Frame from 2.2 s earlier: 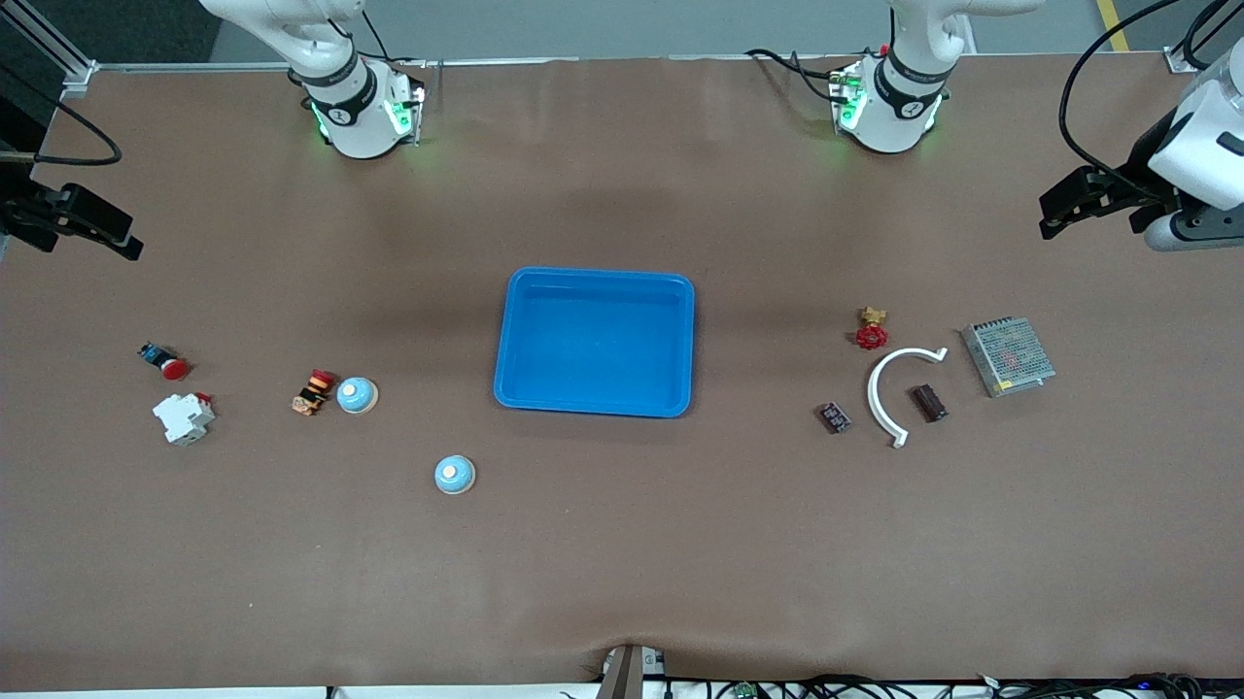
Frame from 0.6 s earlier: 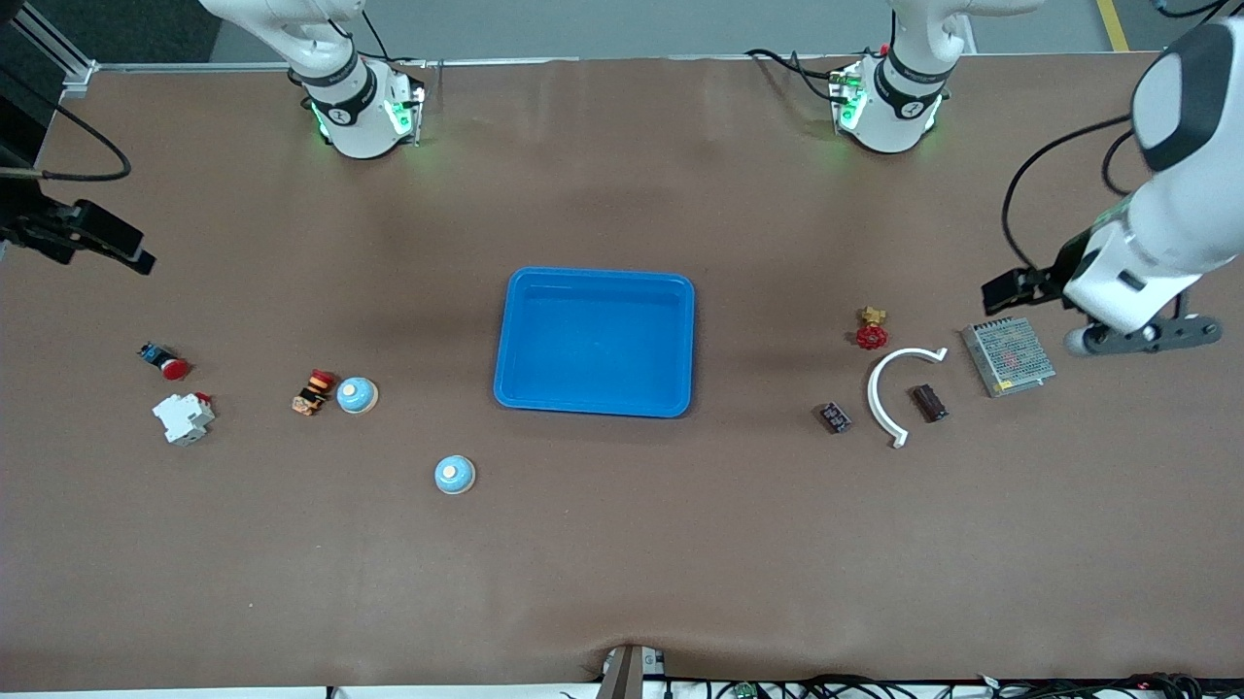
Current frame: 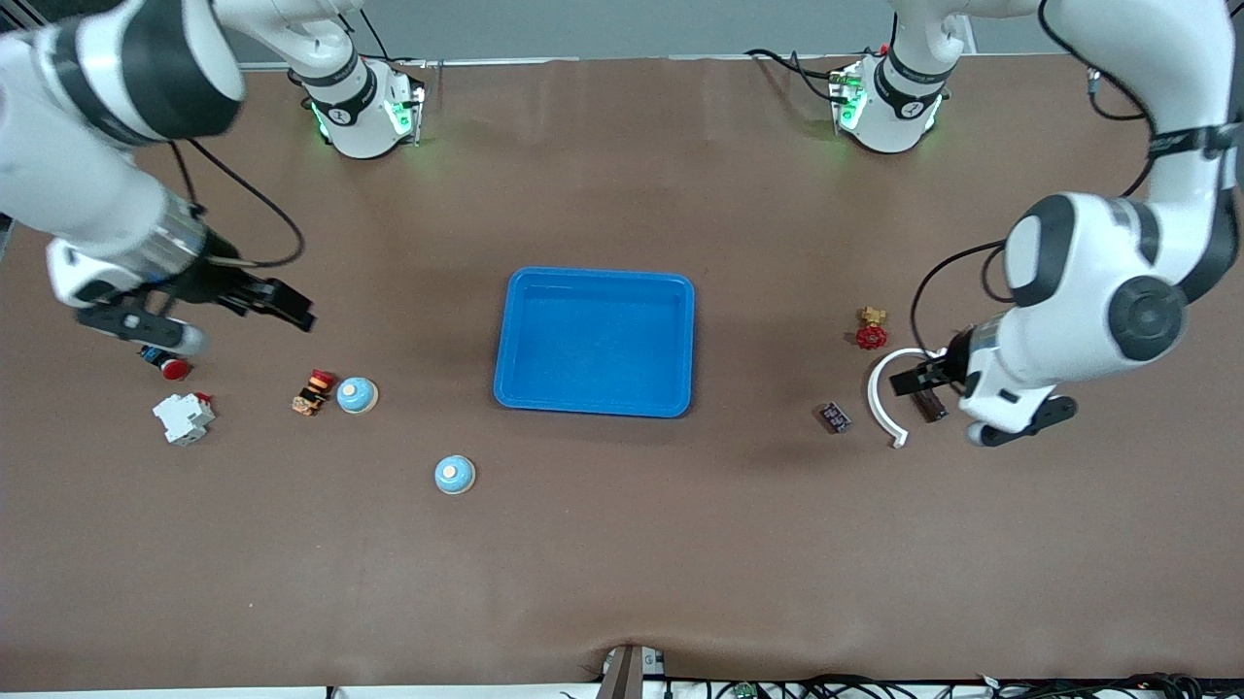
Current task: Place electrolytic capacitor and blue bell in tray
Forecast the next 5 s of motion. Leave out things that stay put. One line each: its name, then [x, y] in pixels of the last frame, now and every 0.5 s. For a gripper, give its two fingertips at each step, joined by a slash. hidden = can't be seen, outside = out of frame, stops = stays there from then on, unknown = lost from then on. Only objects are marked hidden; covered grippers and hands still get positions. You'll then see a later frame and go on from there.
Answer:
blue bell: [455, 474] [455, 474] [455, 474] [455, 474] [455, 474] [456, 473] [467, 447] [493, 395] [525, 345] [541, 326] [544, 318]
black electrolytic capacitor: [834, 417] [834, 417] [834, 417] [834, 417] [805, 407] [740, 374] [669, 334] [642, 322] [638, 324] hidden [661, 320]
robot's left gripper: [898, 384]/[952, 363] [839, 405]/[881, 383] [822, 418]/[854, 396] [821, 423]/[836, 412] [807, 413]/[821, 402] [748, 376]/[763, 364] [673, 327]/[687, 315] [651, 322]/[664, 311] [643, 332]/[668, 311] [699, 366]/[739, 332] [805, 395]/[848, 363]
robot's right gripper: [247, 310]/[307, 325] [378, 378]/[428, 398] [414, 436]/[461, 458] [421, 451]/[467, 472] [426, 460]/[471, 481] [437, 466]/[467, 481] [448, 441]/[479, 456] [458, 396]/[490, 413] [516, 329]/[546, 346] [524, 317]/[552, 332] [533, 307]/[560, 321]

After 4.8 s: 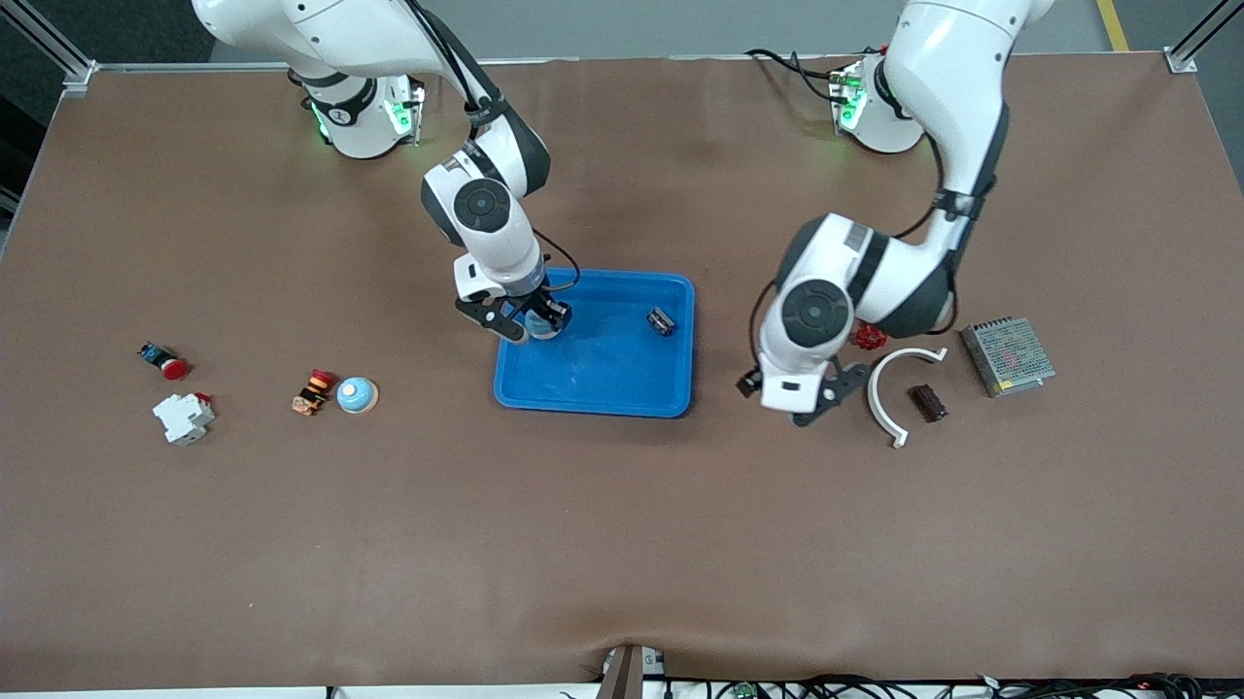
blue bell: [356, 394] [356, 394] [356, 394] [356, 394] [356, 394] [356, 394] [356, 394] [356, 394] [364, 390] [410, 375] [470, 366]
dark brown electrolytic capacitor: [929, 402] hidden hidden [929, 402] [929, 402] [909, 407] [836, 398] [743, 380] [673, 375] [645, 376] [646, 377]
robot's left gripper: [754, 383]/[797, 350] [854, 405]/[900, 377] [915, 419]/[956, 399] [911, 416]/[945, 401] [918, 412]/[933, 405] [908, 413]/[923, 406] [837, 397]/[851, 388] [751, 379]/[764, 368] [675, 372]/[686, 360] [649, 373]/[659, 360] [642, 405]/[673, 368]
robot's right gripper: [529, 311]/[557, 326] [531, 306]/[559, 320] [526, 306]/[561, 325] [471, 318]/[520, 337] [372, 376]/[424, 381] [328, 396]/[379, 395] [321, 407]/[371, 405] [328, 403]/[376, 401] [341, 401]/[375, 400] [397, 376]/[432, 383] [476, 357]/[509, 370]

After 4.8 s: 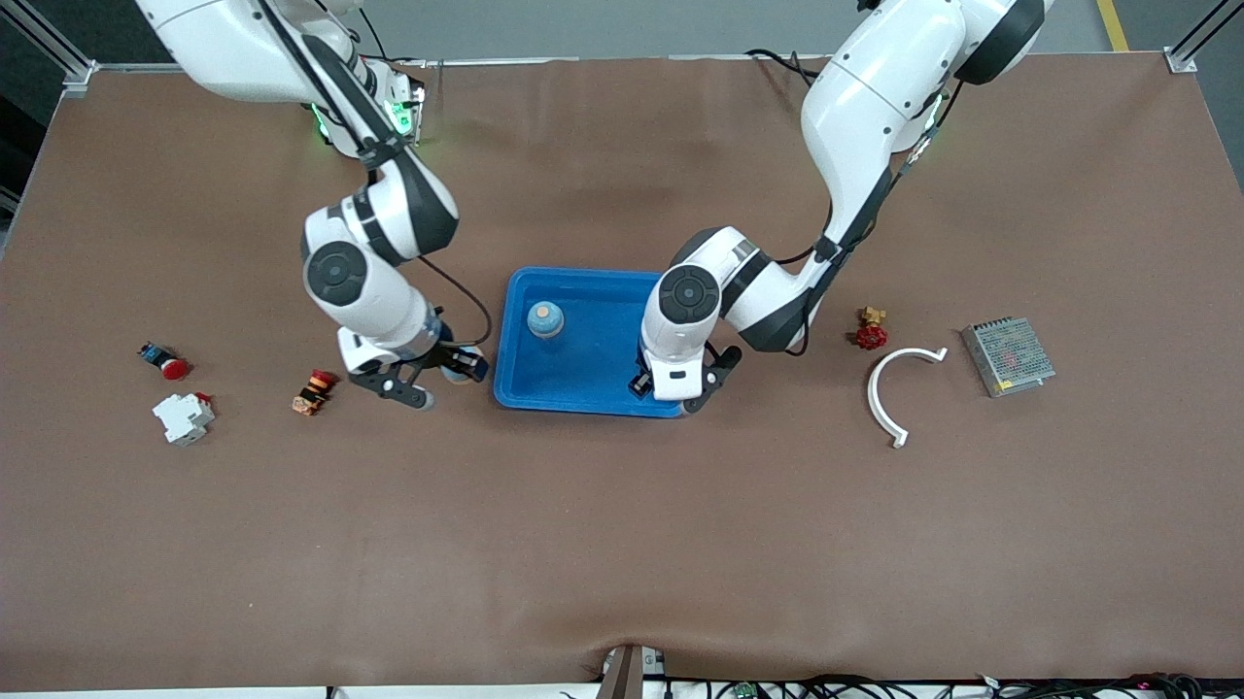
blue bell: [461, 365] [487, 367] [514, 369] [535, 371] stops
robot's left gripper: [644, 389]/[667, 361] [673, 430]/[710, 392] [786, 452]/[836, 422] [920, 401]/[988, 380] [996, 319]/[1077, 309] [1027, 261]/[1109, 251] [1035, 256]/[1118, 245] stops
robot's right gripper: [446, 364]/[480, 376] [511, 355]/[541, 369] [512, 365]/[542, 381] [518, 367]/[548, 383] [519, 364]/[559, 388] [505, 370]/[547, 397] [445, 402]/[493, 425] [374, 419]/[427, 437] [224, 394]/[290, 403] [84, 292]/[159, 300] [39, 254]/[119, 265]

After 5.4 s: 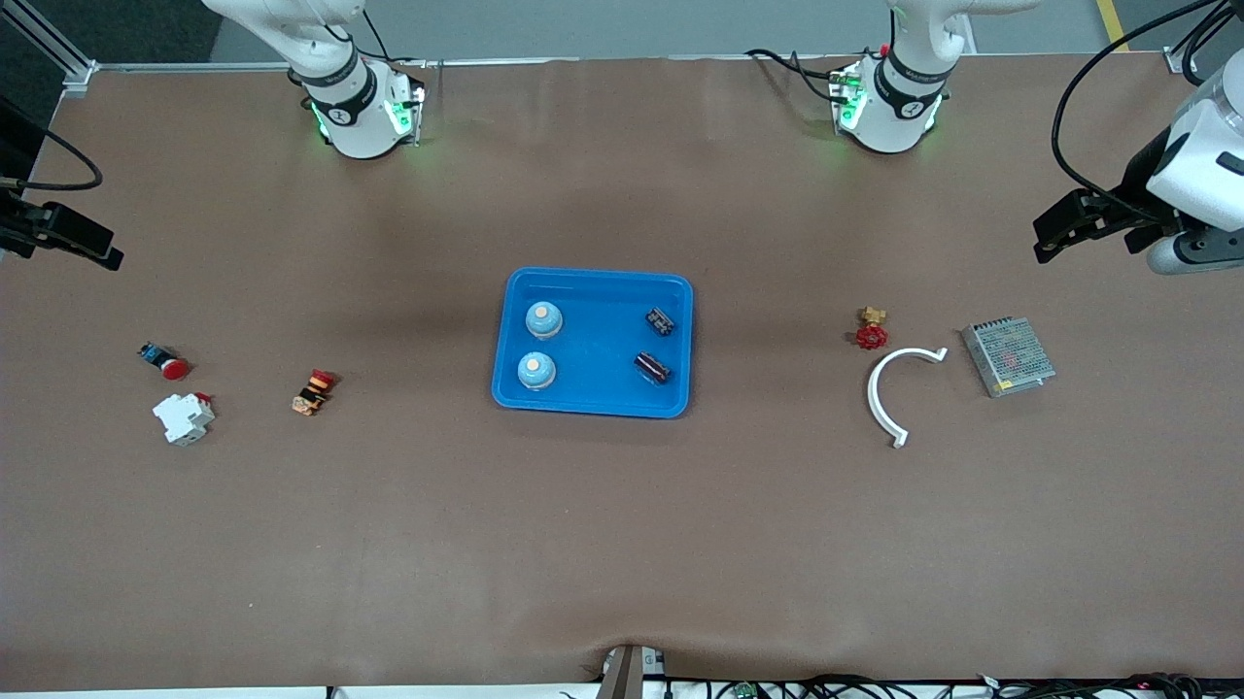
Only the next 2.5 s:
robot's right gripper: [36, 252]/[117, 263] [34, 252]/[116, 262] [30, 249]/[112, 258] [22, 245]/[105, 253] [2, 239]/[86, 249] [9, 234]/[93, 244]

